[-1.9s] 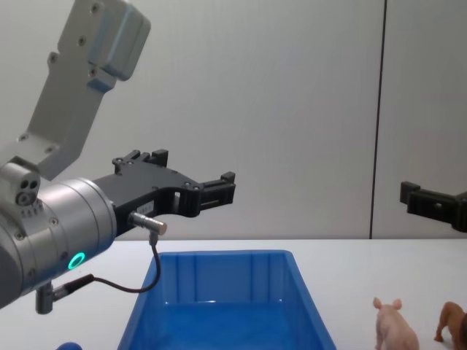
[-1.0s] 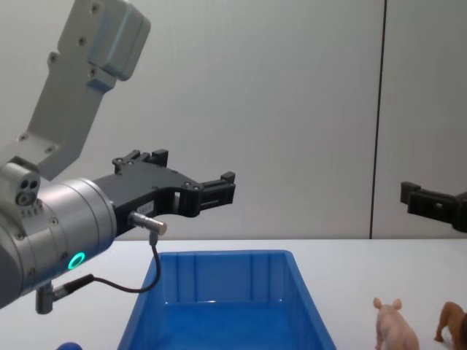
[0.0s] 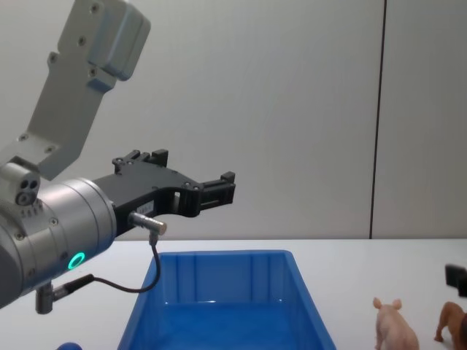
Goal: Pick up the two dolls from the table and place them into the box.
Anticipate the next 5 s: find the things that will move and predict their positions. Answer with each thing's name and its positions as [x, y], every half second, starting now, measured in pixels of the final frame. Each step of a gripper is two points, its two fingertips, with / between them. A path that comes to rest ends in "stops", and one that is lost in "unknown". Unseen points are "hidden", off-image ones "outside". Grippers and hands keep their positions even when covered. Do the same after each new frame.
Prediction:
brown toy lion: [459, 328] [459, 328] [459, 328] [454, 308] [411, 245] [341, 221] [242, 307] [222, 329] stops
right gripper: [452, 275]/[466, 262] [458, 324]/[466, 308] [450, 340]/[466, 324] [450, 315]/[466, 306] [404, 251]/[426, 242] [333, 226]/[356, 218] [275, 240]/[309, 229] [288, 241]/[333, 228] [337, 263]/[386, 249] [373, 300]/[424, 286] [379, 342]/[428, 326]

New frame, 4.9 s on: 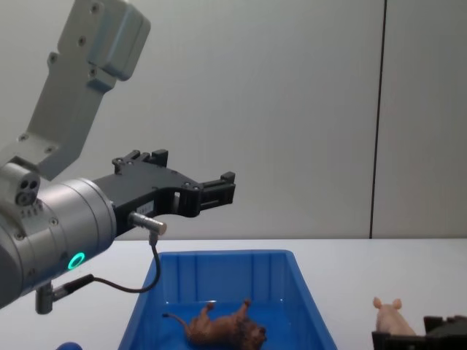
pink toy pig: [396, 330] [391, 328] [386, 306] [361, 255] [298, 267] [264, 294] [260, 299] stops
left gripper: [161, 156]/[229, 179] [161, 156]/[229, 179] [161, 156]/[229, 179] [161, 156]/[229, 179] [161, 156]/[229, 179] [161, 156]/[229, 179] [161, 156]/[229, 179] [146, 168]/[215, 192] [109, 199]/[178, 222] [53, 259]/[124, 282] [14, 321]/[85, 335]
right gripper: [379, 341]/[431, 325] [379, 343]/[416, 331] [378, 322]/[407, 313] [354, 271]/[381, 262] [295, 233]/[326, 226] [287, 226]/[324, 219] [321, 229]/[363, 219] [348, 233]/[393, 220] [365, 238]/[410, 223] [374, 240]/[418, 224] [375, 240]/[420, 224]

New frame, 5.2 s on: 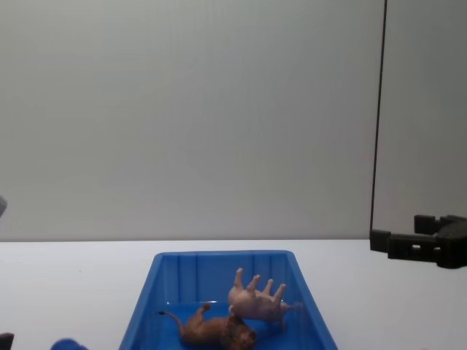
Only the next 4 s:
round blue toy figure: [68, 348] [60, 348] [62, 346] [65, 346] [71, 318] [78, 283] [102, 274] [149, 305] [197, 336]
left gripper: [7, 341]/[77, 349] [20, 349]/[80, 349] [33, 348]/[73, 349] [42, 349]/[73, 349] [50, 320]/[77, 325] [58, 283]/[82, 294] [81, 248]/[109, 264] [127, 217]/[170, 237] [173, 185]/[230, 210]

